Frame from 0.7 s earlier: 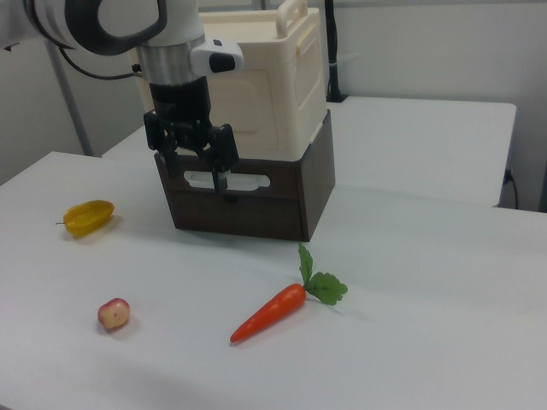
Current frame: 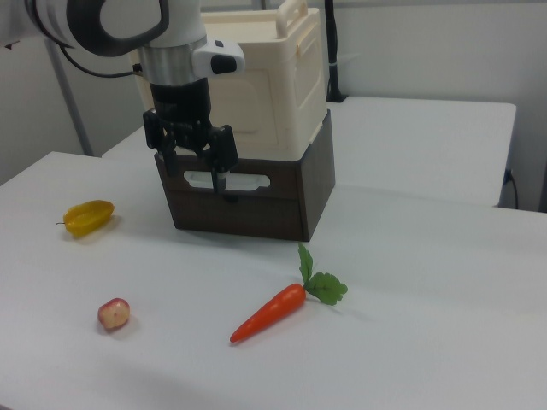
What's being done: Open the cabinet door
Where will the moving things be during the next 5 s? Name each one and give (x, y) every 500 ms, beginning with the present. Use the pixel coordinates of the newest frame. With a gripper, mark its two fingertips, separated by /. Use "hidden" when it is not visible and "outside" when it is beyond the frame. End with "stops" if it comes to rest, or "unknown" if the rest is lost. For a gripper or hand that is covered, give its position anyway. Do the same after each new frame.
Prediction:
cream cabinet door with orange handle: (214, 109) (214, 109) (214, 109) (214, 109) (214, 109) (214, 109) (213, 110) (212, 110) (212, 113) (211, 118) (212, 123)
gripper: (221, 192)/(178, 178) (214, 190)/(171, 174) (230, 180)/(188, 167) (208, 131)/(167, 124) (187, 111)/(149, 107) (174, 109)/(156, 107) (167, 107)/(161, 106) (166, 108)/(160, 108) (157, 117)/(151, 117) (155, 128)/(147, 128) (193, 161)/(151, 153)

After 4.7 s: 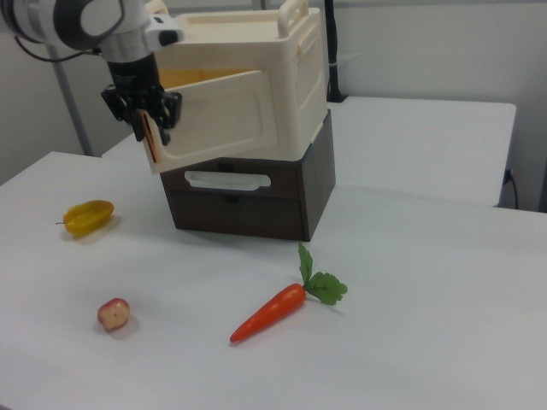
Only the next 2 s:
cream cabinet door with orange handle: (210, 120) (214, 125) (218, 130) (221, 134) (223, 135)
gripper: (168, 144)/(146, 141) (203, 175)/(159, 166) (205, 176)/(160, 164) (197, 191)/(153, 177) (200, 190)/(158, 176)

